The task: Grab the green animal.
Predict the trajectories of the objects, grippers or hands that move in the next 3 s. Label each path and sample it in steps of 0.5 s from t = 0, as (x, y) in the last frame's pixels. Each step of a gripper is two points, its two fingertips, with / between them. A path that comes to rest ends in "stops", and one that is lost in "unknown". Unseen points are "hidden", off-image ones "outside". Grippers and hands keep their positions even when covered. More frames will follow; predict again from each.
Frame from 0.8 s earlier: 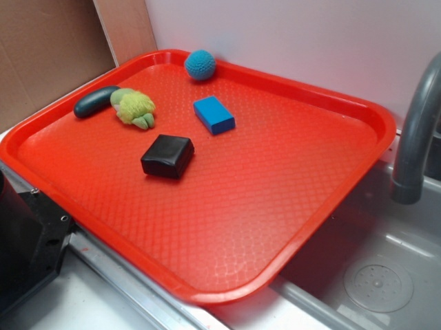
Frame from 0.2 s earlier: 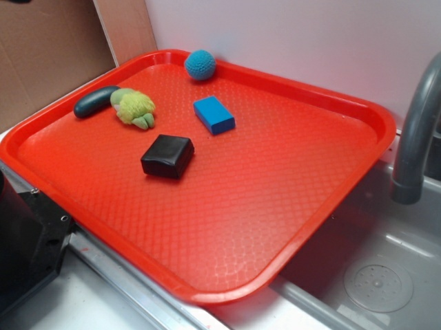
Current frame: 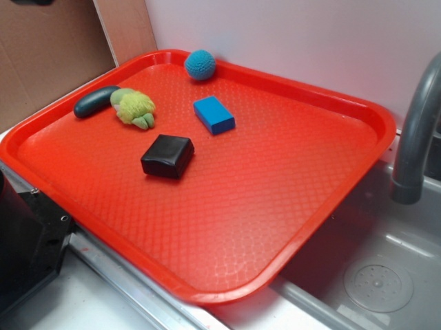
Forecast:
green plush animal: (133, 108) (133, 108) (133, 108) (133, 108) (130, 103) (127, 96) (125, 92)
robot's right gripper: outside/(39, 1) (18, 44)/(78, 29) (70, 77)/(122, 54) (91, 101)/(136, 81) (116, 119)/(155, 98) (123, 117)/(152, 102) (122, 88)/(157, 83)

